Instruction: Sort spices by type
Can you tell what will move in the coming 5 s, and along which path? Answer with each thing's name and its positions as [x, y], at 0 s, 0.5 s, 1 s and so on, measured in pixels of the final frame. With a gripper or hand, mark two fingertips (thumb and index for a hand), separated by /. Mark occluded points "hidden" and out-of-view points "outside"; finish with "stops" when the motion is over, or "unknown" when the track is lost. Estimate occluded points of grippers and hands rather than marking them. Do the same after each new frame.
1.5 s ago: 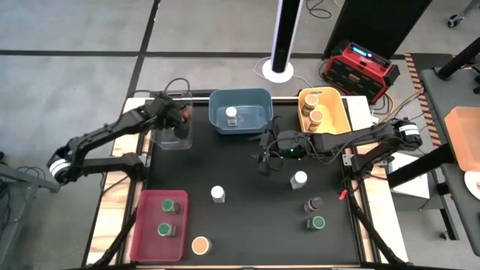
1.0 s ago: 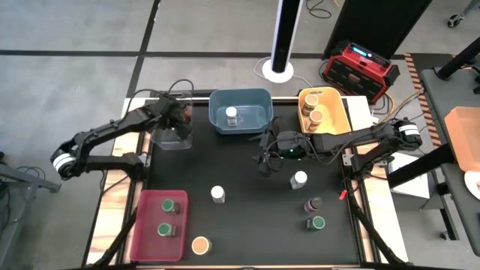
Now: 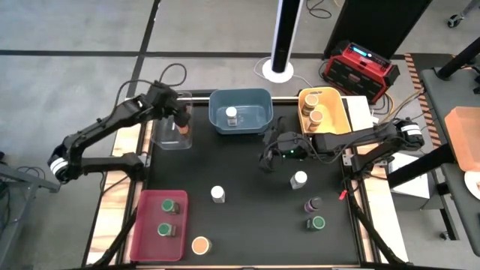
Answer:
clear spice jar with white cap: [299, 180] [299, 180] [299, 180] [299, 180] [299, 180] [299, 180] [299, 180] [292, 176] [274, 164] [258, 140] [253, 119]
left gripper: [176, 107]/[184, 124] [186, 118]/[192, 134] [197, 128]/[199, 144] [198, 128]/[203, 144] stops
right gripper: [257, 135]/[259, 156] [273, 146]/[275, 167] [289, 156]/[291, 178] [290, 162]/[296, 184] [290, 167]/[300, 187] [292, 171]/[302, 187] [294, 173]/[302, 185] [288, 169]/[295, 181] [272, 157]/[277, 169] [257, 132]/[259, 145] [252, 111]/[254, 124]

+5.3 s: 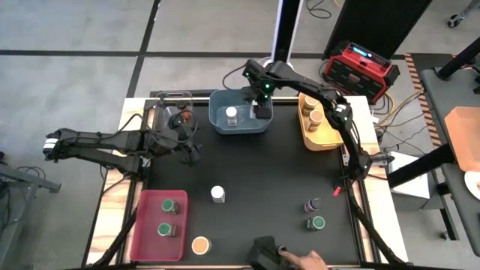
left gripper: [202, 130]/[204, 146] [202, 130]/[204, 146] [202, 130]/[204, 146] [202, 130]/[204, 146] [202, 130]/[204, 146] [202, 130]/[204, 146] [202, 130]/[204, 146] [202, 130]/[204, 146] [202, 130]/[204, 146] [204, 134]/[206, 151] [207, 147]/[209, 165]
right gripper: [253, 103]/[256, 116] [251, 104]/[254, 116] [253, 106]/[256, 119] [253, 106]/[256, 119] [253, 106]/[256, 119] [250, 103]/[256, 120] [253, 100]/[260, 118] [251, 111]/[257, 130] [248, 139]/[254, 161] [249, 165]/[258, 188] [272, 167]/[280, 191]
human hand: [291, 267]/[280, 252] [288, 266]/[276, 250] [289, 267]/[277, 250] [288, 266]/[276, 247] [288, 266]/[275, 244] [289, 266]/[278, 242] [300, 268]/[293, 258] outside outside outside outside

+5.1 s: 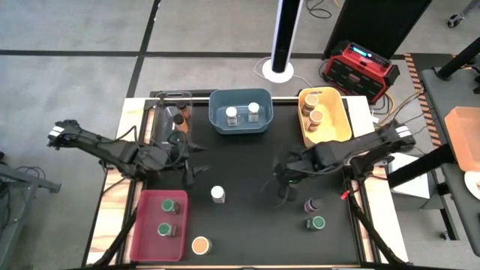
purple-labelled spice bottle with black cap: [313, 205] [313, 205] [313, 205] [313, 205] hidden hidden hidden hidden [258, 169] [253, 164] [247, 158]
left gripper: [207, 149]/[209, 167] [208, 151]/[211, 168] [208, 151]/[211, 168] [209, 151]/[212, 168] [213, 151]/[215, 170] [213, 151]/[215, 170] [213, 151]/[216, 170] [215, 152]/[218, 172] [218, 154]/[220, 176] [223, 153]/[228, 174] [229, 151]/[238, 170]
right gripper: [275, 167]/[283, 191] [297, 178]/[307, 199] [303, 191]/[316, 207] [302, 195]/[317, 211] [303, 197]/[317, 211] [306, 198]/[316, 211] [307, 199]/[316, 210] [292, 186]/[298, 199] [267, 166]/[268, 179] [258, 158]/[257, 171] [252, 152]/[251, 166]

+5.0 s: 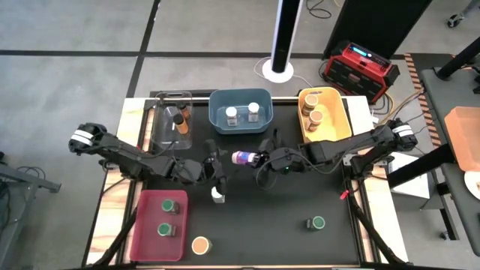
purple-labelled spice bottle with black cap: [247, 158] [249, 161] [245, 164] [236, 166] [236, 165] [239, 163] [234, 168] [231, 173] [230, 173] [233, 171] [235, 169]
left gripper: [229, 151]/[238, 170] [231, 151]/[238, 171] [232, 153]/[239, 173] [234, 158]/[236, 173] [234, 158]/[235, 172] [235, 156]/[237, 171] [231, 160]/[231, 176] [229, 164]/[228, 180] [228, 164]/[228, 180] [232, 163]/[231, 179] [234, 161]/[233, 178]
right gripper: [252, 152]/[251, 166] [253, 155]/[252, 168] [249, 157]/[249, 171] [240, 159]/[241, 172] [243, 155]/[243, 174] [257, 151]/[254, 178] [259, 158]/[257, 189] [244, 164]/[247, 195] [235, 161]/[239, 189] [233, 158]/[237, 183] [233, 160]/[236, 180]

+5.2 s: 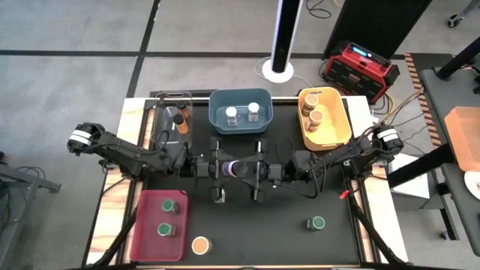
purple-labelled spice bottle with black cap: [235, 169] [238, 160] [263, 154] [259, 152] [254, 150] [253, 150] [253, 150] [253, 150] [250, 147] [235, 136] [198, 129]
left gripper: [234, 160]/[233, 178] [236, 152]/[235, 181] [233, 151]/[230, 175] [237, 146]/[239, 166] [239, 146]/[240, 166] [243, 144]/[246, 163] [248, 143]/[249, 163] [251, 143]/[252, 160] [249, 140]/[250, 155] [231, 130]/[234, 143] [197, 123]/[199, 135]
right gripper: [233, 161]/[235, 178] [236, 153]/[236, 170] [263, 147]/[262, 163] [262, 146]/[258, 160] [257, 144]/[252, 157] [257, 143]/[251, 157] [257, 143]/[251, 157] [259, 142]/[250, 158] [262, 141]/[250, 159] [270, 140]/[251, 160] [264, 138]/[254, 157]

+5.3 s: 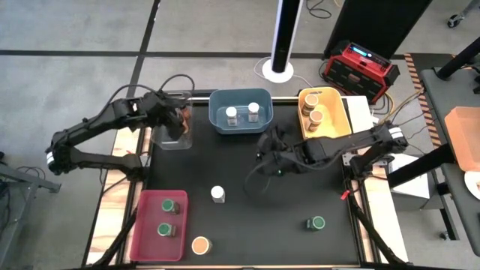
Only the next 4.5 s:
purple-labelled spice bottle with black cap: [175, 124] [171, 125] [166, 126] [165, 127] [164, 125] [164, 125] [165, 125] stops
left gripper: [176, 119]/[179, 130] [171, 119]/[174, 131] [166, 120]/[169, 132] [165, 121]/[168, 133] [164, 118]/[167, 130] [165, 118]/[167, 130] [165, 117]/[168, 129] stops
right gripper: [260, 137]/[256, 155] [256, 133]/[252, 152] [254, 130]/[249, 148] [254, 126]/[249, 144] [253, 124]/[248, 141] stops

